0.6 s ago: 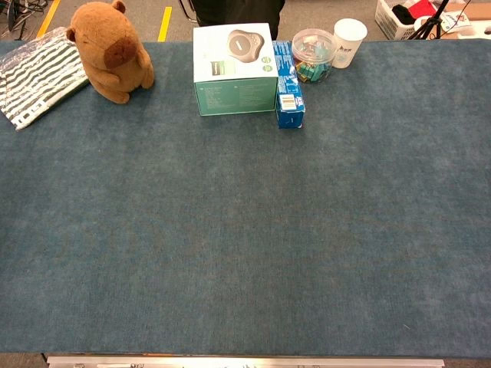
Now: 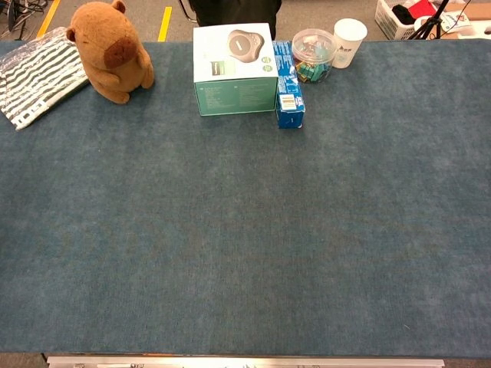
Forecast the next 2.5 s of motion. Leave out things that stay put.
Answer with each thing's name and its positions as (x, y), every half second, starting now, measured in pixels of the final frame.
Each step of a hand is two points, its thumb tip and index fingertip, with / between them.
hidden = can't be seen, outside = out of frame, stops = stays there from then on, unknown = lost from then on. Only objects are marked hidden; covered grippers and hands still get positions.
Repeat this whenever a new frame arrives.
left hand: outside (55, 159)/(18, 136) (63, 94)/(37, 147) (75, 74)/(61, 164) (81, 68)/(66, 166) (76, 64)/(63, 162)

